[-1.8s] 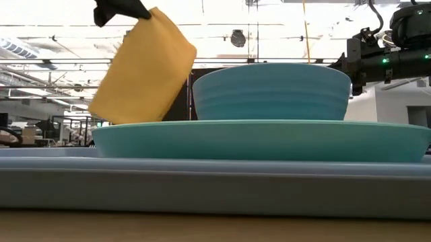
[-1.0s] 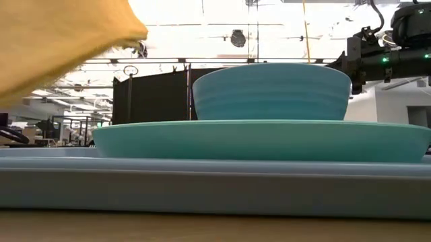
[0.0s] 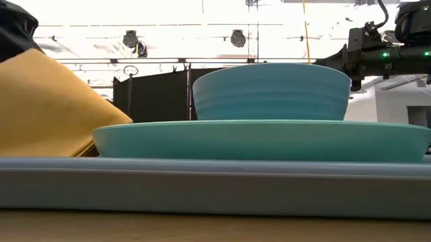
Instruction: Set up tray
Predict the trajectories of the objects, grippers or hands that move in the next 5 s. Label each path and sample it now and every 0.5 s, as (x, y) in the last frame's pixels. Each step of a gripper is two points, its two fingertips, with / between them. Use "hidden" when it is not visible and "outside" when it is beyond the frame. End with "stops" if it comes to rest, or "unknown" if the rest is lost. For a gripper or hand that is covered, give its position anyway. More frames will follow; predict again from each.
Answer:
yellow cloth napkin: (46, 114) (48, 127) (50, 139) (51, 149) stops
robot's left gripper: (56, 72)/(56, 72) (60, 116)/(60, 116) (71, 127)/(71, 127) (69, 132)/(75, 129) (84, 102)/(92, 94) (59, 107)/(72, 105) (75, 104)/(88, 104) (71, 117)/(85, 117) (66, 138)/(79, 141) (68, 144)/(81, 147) (63, 157)/(76, 159)

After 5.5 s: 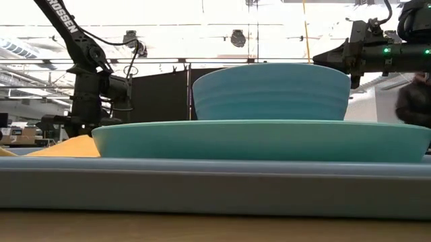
fork with orange handle: hidden (84, 133) (86, 108) (55, 83) (39, 124) (32, 143) (29, 152) (28, 154) stops
robot's left gripper: (75, 159)/(76, 159) (87, 142)/(87, 142) (99, 107)/(100, 107) (85, 78)/(86, 77) (61, 121)/(63, 120) (38, 143)/(40, 143) (30, 151)/(32, 151) (16, 163)/(25, 160) (12, 164)/(35, 156) (3, 153)/(34, 142) (6, 133)/(33, 125)

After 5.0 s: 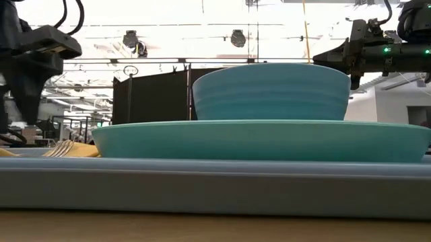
spoon with orange handle: hidden hidden hidden hidden hidden hidden hidden (131, 104) (101, 106) (51, 110) (39, 139)
robot's left gripper: (6, 133)/(33, 125) (67, 99)/(85, 91) (100, 109)/(114, 105) (115, 139)/(128, 138) (116, 150)/(128, 150) (114, 155)/(127, 155) (120, 155)/(120, 155) (143, 122)/(144, 122) (122, 88)/(123, 87) (81, 118)/(82, 117) (46, 140)/(48, 140)

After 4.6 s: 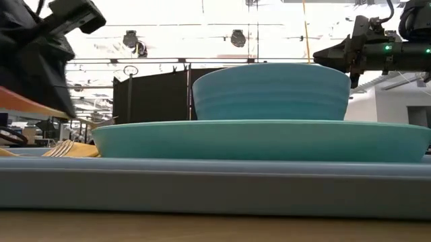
spoon with orange handle: (47, 112) (36, 146) (35, 149) (37, 151) stops
robot's left gripper: (70, 118)/(71, 118) (41, 146)/(42, 145) (36, 149)/(38, 148) (38, 146)/(57, 138) (125, 54)/(134, 46) (126, 39)/(134, 38) (114, 49)/(123, 49) (139, 45)/(140, 41) (138, 62)/(138, 58) stops
robot's right gripper: (314, 58)/(315, 61) (314, 58)/(315, 61) (314, 58)/(315, 61) (314, 58)/(315, 61) (306, 72)/(307, 75) (260, 83)/(261, 84) (266, 95)/(269, 95) (257, 114)/(260, 114) (261, 129)/(273, 130) (262, 142)/(277, 142) (261, 151)/(276, 153)

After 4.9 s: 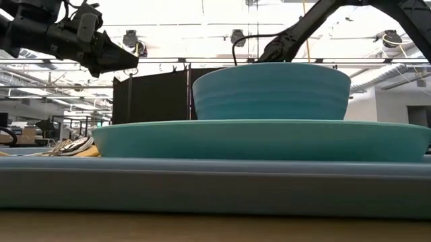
knife with cream handle: hidden hidden hidden hidden hidden hidden hidden hidden (180, 83) (165, 65) (170, 57)
robot's left gripper: (138, 64)/(138, 59) (138, 64)/(138, 60) (137, 67)/(138, 63) (137, 67)/(138, 63) (136, 72)/(138, 68) (135, 75)/(137, 71) (135, 77)/(136, 74) (135, 77)/(136, 74) (135, 77)/(136, 74) (134, 78)/(136, 73) (136, 65)/(137, 59)
robot's right gripper: (261, 151)/(276, 153) (261, 152)/(264, 152) (219, 112)/(219, 112) (215, 123)/(220, 127) (224, 128)/(231, 130) (221, 150)/(228, 151) (227, 158)/(230, 158) (212, 124)/(214, 124) (205, 84)/(207, 85) (175, 71)/(180, 74) (188, 60)/(192, 61)

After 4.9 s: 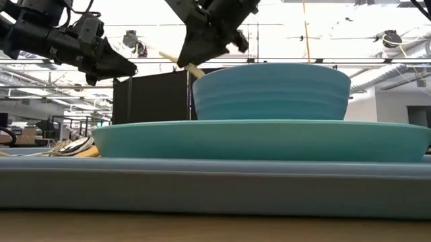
knife with cream handle: (172, 59) (163, 47) (155, 37) (155, 37) hidden hidden hidden hidden hidden hidden hidden
robot's left gripper: (135, 72)/(137, 67) (137, 28)/(135, 20) (136, 24)/(135, 15) (130, 48)/(134, 43) (136, 41)/(137, 38) (137, 100)/(143, 94) (138, 120)/(138, 123) (138, 134)/(136, 138) (141, 146)/(138, 151) (136, 156)/(133, 157) (134, 157)/(133, 158)
robot's right gripper: (188, 65)/(192, 66) (177, 55)/(181, 55) (171, 46)/(174, 47) (172, 45)/(173, 45) (177, 63)/(177, 63) (174, 72)/(174, 72) (197, 75)/(197, 75) (254, 37)/(254, 37) (258, 39)/(258, 39) stops

